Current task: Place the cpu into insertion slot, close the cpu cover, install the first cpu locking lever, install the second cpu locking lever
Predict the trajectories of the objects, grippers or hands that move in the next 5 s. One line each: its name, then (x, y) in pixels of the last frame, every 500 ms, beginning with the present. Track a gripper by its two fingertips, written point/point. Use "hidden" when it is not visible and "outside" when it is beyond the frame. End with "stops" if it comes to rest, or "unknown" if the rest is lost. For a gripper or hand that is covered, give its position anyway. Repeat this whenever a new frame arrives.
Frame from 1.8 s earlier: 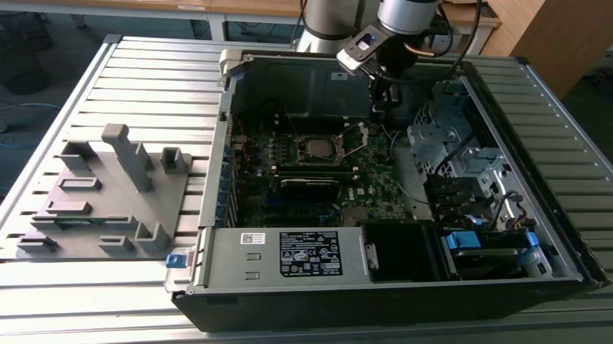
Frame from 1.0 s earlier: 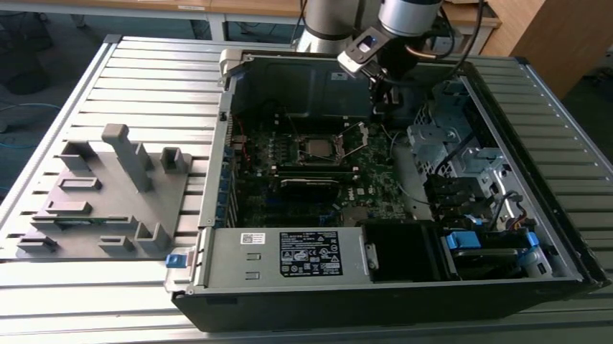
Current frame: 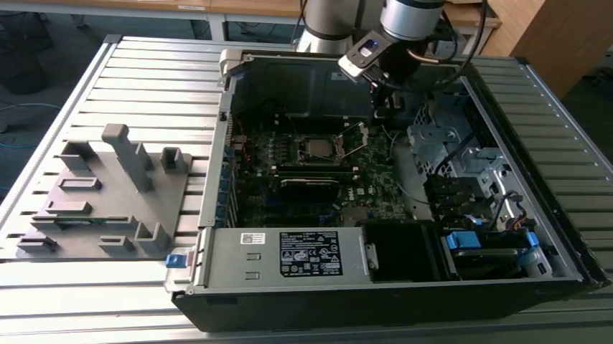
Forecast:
gripper: (376, 123)/(376, 123) (377, 125)/(376, 124) (376, 126)/(376, 126) (377, 128)/(376, 128) (377, 129)/(377, 129) (377, 131)/(377, 131) (376, 133)/(376, 133) (376, 133)/(376, 133) (375, 133)/(375, 133) (371, 133)/(371, 133) (365, 134)/(365, 133)

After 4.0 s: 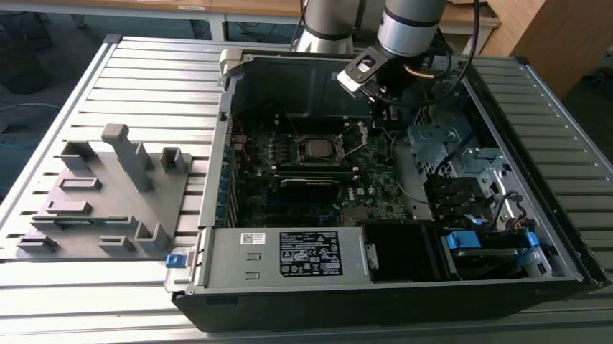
metal CPU socket cover: (351, 140) (349, 139) (346, 138) (344, 137) (340, 135) (329, 141) (319, 148) stops
gripper: (375, 133)/(375, 133) (371, 133)/(371, 133) (365, 134)/(365, 133) (359, 134)/(359, 133) (353, 134)/(353, 133) (346, 134)/(346, 134) (342, 135)/(342, 134) (342, 135)/(342, 134) (336, 136)/(336, 135) (329, 137)/(329, 136) (327, 137)/(327, 137)

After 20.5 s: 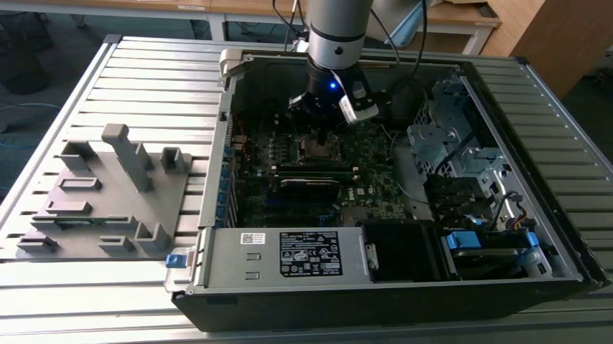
gripper: (322, 143)/(322, 143) (322, 143)/(321, 143) (318, 143)/(317, 143) (315, 143)/(315, 143) (312, 143)/(311, 143) (310, 144)/(309, 144) (310, 145)/(309, 145) stops

